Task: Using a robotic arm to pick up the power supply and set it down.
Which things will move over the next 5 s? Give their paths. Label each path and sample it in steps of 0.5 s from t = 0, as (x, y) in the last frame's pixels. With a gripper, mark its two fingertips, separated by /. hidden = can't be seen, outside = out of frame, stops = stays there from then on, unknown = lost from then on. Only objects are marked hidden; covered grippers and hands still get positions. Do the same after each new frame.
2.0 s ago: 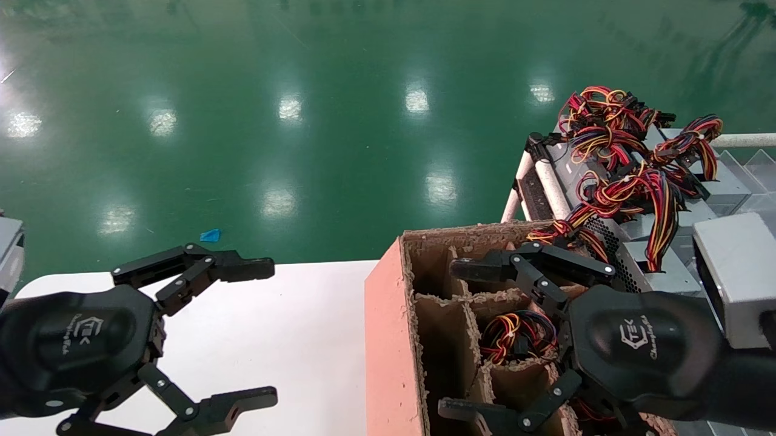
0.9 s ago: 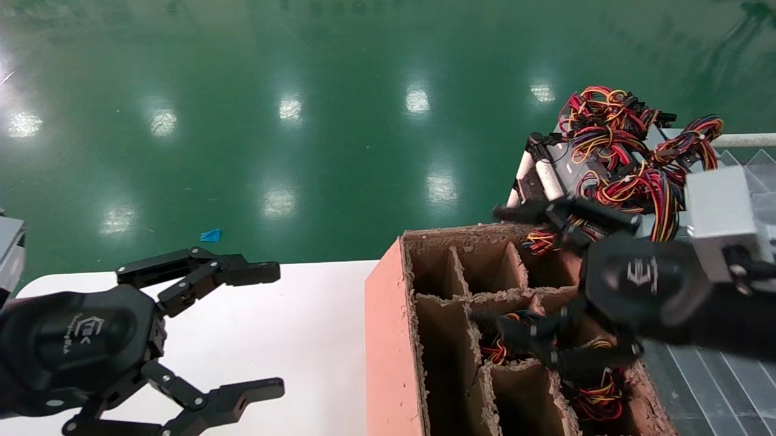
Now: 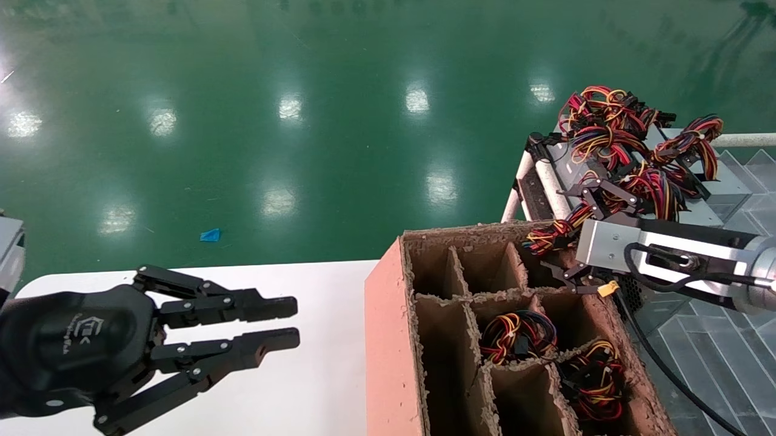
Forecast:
multicoloured cable bundle: (576, 222) (574, 220) (572, 197) (570, 210) (571, 212) stops
robot's right gripper: (550, 262)/(562, 209) (550, 243)/(561, 196) (552, 219)/(562, 188) (546, 227)/(551, 213) (551, 222)/(559, 201) (540, 263)/(556, 221) (553, 328)/(565, 269) (542, 348)/(553, 291) (534, 340)/(546, 299) (536, 344)/(541, 326) (532, 338)/(534, 333)

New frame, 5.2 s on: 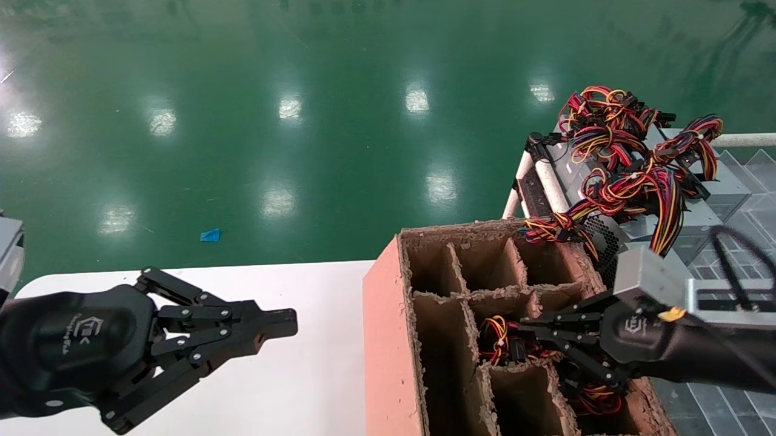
grey power supply with cables: (510, 349) (514, 327) (543, 276) (641, 170) (731, 150) (775, 181) (771, 223) (763, 237) (764, 242) (758, 238) (751, 231)
robot's right gripper: (534, 328)/(535, 325) (555, 271)/(556, 267) (632, 159)/(633, 155) outside outside outside outside outside outside outside outside

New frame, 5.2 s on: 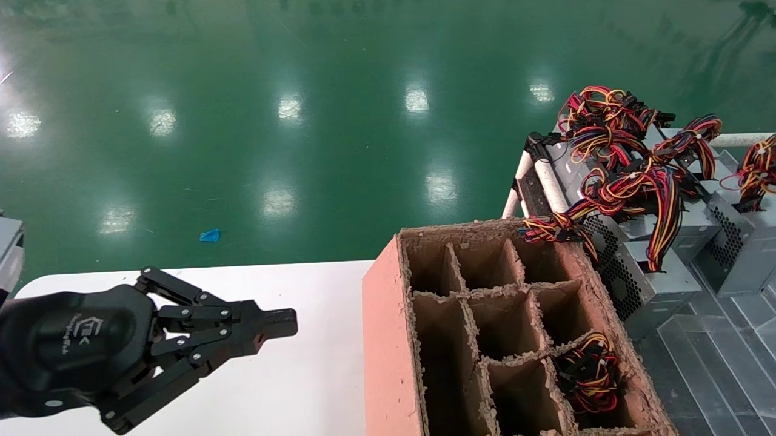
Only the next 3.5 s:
grey power supply with cables: (748, 228) (747, 239) (745, 245) (747, 249) (747, 259) stops
robot's right gripper: outside outside outside outside outside (768, 110)/outside (678, 147)/(712, 107) (586, 210)/(609, 154)

